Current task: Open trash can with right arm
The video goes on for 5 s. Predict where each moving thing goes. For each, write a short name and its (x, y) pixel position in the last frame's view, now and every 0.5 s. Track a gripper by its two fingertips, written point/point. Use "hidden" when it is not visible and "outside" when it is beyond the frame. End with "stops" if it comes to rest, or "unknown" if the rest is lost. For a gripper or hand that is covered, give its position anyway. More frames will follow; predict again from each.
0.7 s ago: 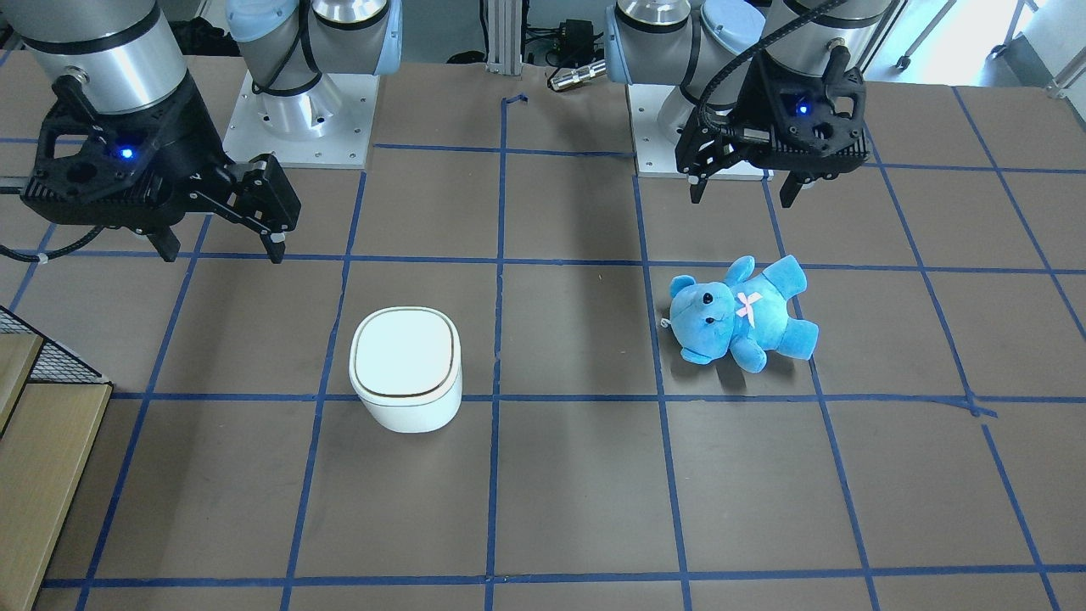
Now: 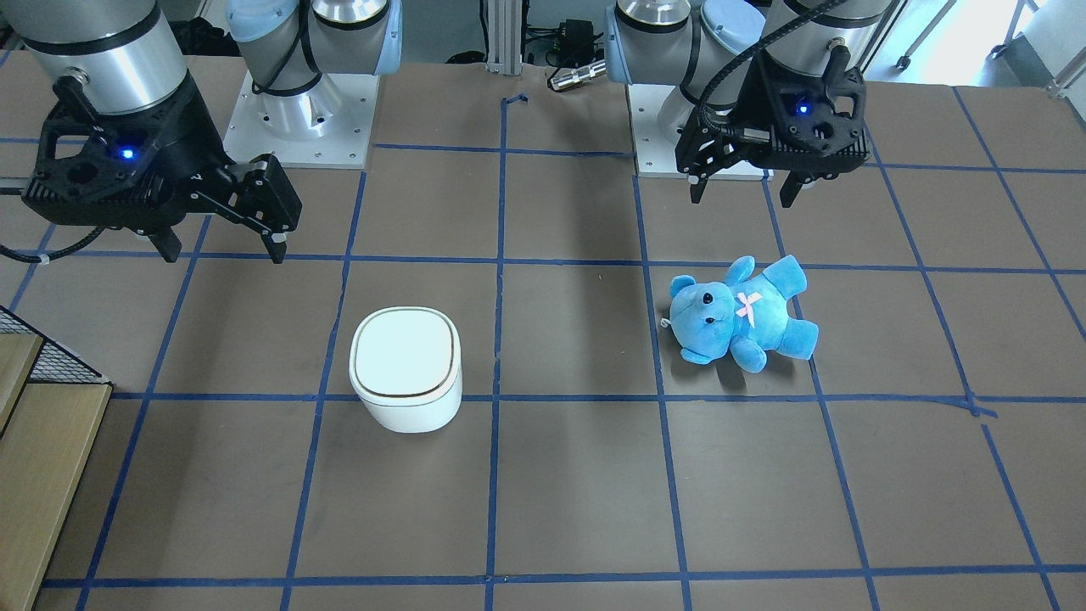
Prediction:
white trash can lid: (404, 350) (404, 350) (404, 350) (404, 350) (404, 350) (404, 350) (408, 347) (414, 341) (420, 336) stops
robot's right gripper: (275, 256)/(179, 253) (265, 260)/(198, 258) (290, 278)/(289, 278) (350, 317)/(349, 317) (361, 332)/(361, 332) (363, 342)/(362, 342) (366, 346)/(365, 346) (355, 321)/(344, 321) (334, 266)/(256, 260) (246, 255)/(151, 244) (259, 255)/(165, 247)

